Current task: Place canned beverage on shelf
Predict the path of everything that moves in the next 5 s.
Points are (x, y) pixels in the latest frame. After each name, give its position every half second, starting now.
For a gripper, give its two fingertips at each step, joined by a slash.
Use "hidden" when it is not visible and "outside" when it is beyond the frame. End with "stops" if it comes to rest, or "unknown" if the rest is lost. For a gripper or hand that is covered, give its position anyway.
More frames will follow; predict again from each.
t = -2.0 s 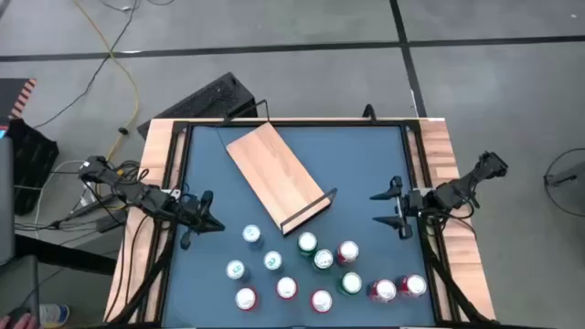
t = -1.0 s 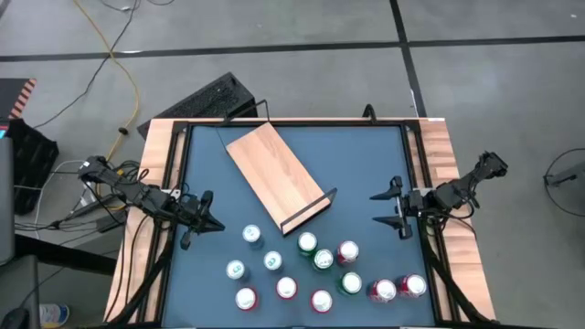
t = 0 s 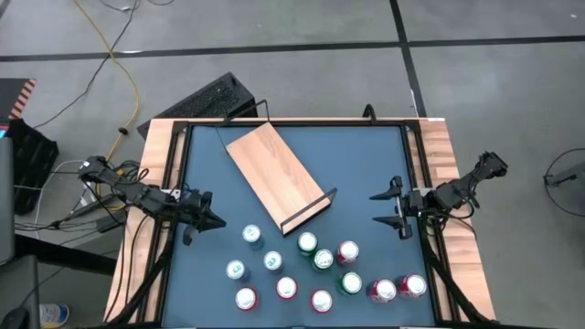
robot's left gripper: (226, 225)/(226, 226) (228, 217)/(228, 217) (227, 195)/(227, 195) (215, 180)/(213, 182) (222, 175)/(220, 185) (247, 199)/(250, 211) (262, 220)/(265, 231) (254, 220)/(259, 239) (255, 217)/(260, 240) (251, 219)/(256, 241) (254, 225)/(257, 240)

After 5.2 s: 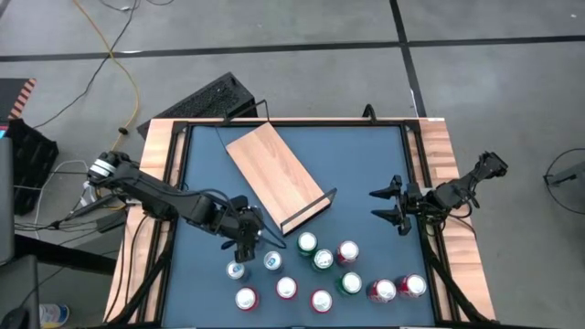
slim silver can: (253, 237) (259, 216) (256, 167) (257, 161) (258, 158) (262, 157) (263, 156) (264, 156) (264, 156) hidden hidden
robot's left gripper: (258, 226)/(260, 240) (261, 205)/(259, 220) (259, 154)/(253, 168) (262, 148)/(253, 159) (265, 146)/(255, 159) (264, 134)/(260, 151) (258, 130)/(270, 141) (254, 133)/(271, 138) (258, 139)/(276, 143) (258, 145)/(276, 148) (257, 147)/(275, 150)
robot's right gripper: (372, 211)/(370, 195) (372, 210)/(370, 194) (371, 196)/(373, 182) (372, 190)/(375, 177) stops

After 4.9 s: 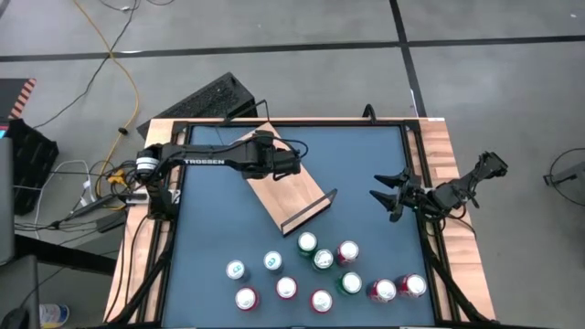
robot's left gripper: (258, 147)/(276, 150) (255, 148)/(274, 151) (253, 148)/(271, 151) (254, 152)/(271, 155) (262, 152)/(269, 154) (265, 152)/(268, 153) (257, 143)/(274, 148) (259, 148)/(279, 154) (264, 151)/(279, 155) (269, 156)/(270, 157) (257, 152)/(269, 157)

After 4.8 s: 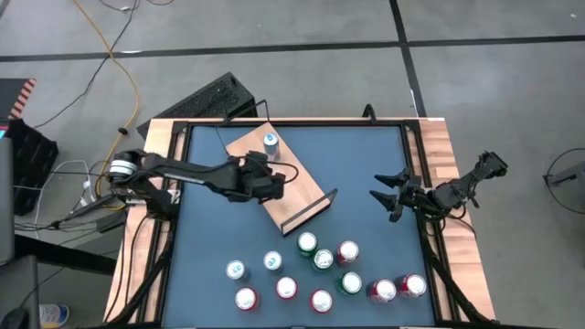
slim silver can: (271, 146) (271, 146) (271, 146) (271, 146) (271, 146) (271, 146) (273, 147) (273, 144) (272, 138) (267, 131) (262, 129)
robot's left gripper: (262, 161)/(268, 163) (266, 141)/(283, 151) (266, 128)/(284, 139) (261, 131)/(279, 140) (264, 130)/(282, 139) (267, 132)/(284, 140) (270, 135)/(281, 140) (271, 131)/(281, 139) (278, 125)/(283, 135) (271, 118)/(273, 129) (264, 115)/(264, 125)
robot's right gripper: (371, 191)/(375, 177) (371, 191)/(375, 177) (371, 191)/(375, 177) (371, 191)/(375, 177) (371, 190)/(375, 177) (371, 189)/(376, 176) (371, 189)/(376, 176) (372, 187)/(377, 174) (373, 183)/(379, 171) (375, 179)/(383, 168) (377, 175)/(385, 165)

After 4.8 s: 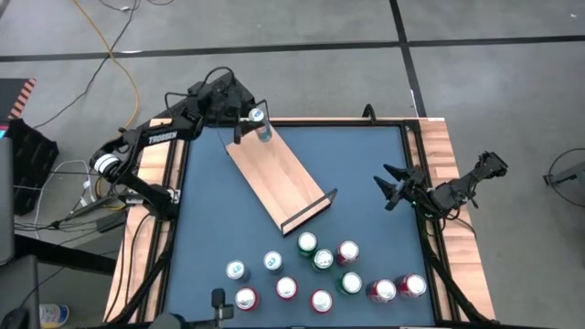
slim silver can: (261, 125) (265, 134) (268, 140) (266, 138) (267, 141) (267, 141) (267, 141) (266, 140) (262, 132) (265, 130) (266, 126)
robot's left gripper: (264, 112)/(265, 122) (269, 125)/(268, 136) (269, 123)/(270, 137) (260, 106)/(265, 119) (255, 112)/(267, 125) (257, 117)/(271, 129) (259, 124)/(274, 137) (261, 127)/(272, 136) (257, 120)/(268, 128) (262, 119)/(272, 128) (263, 114)/(272, 123)

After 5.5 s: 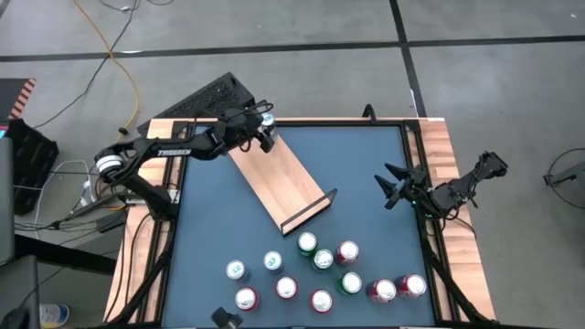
robot's left gripper: (266, 115)/(275, 125) (265, 116)/(275, 126) (262, 114)/(274, 126) (258, 112)/(271, 124) (265, 112)/(277, 125) (253, 117)/(264, 132) (248, 188)/(251, 206) (260, 219)/(262, 239) (276, 239)/(273, 261) (279, 242)/(274, 264) (283, 248)/(278, 270)

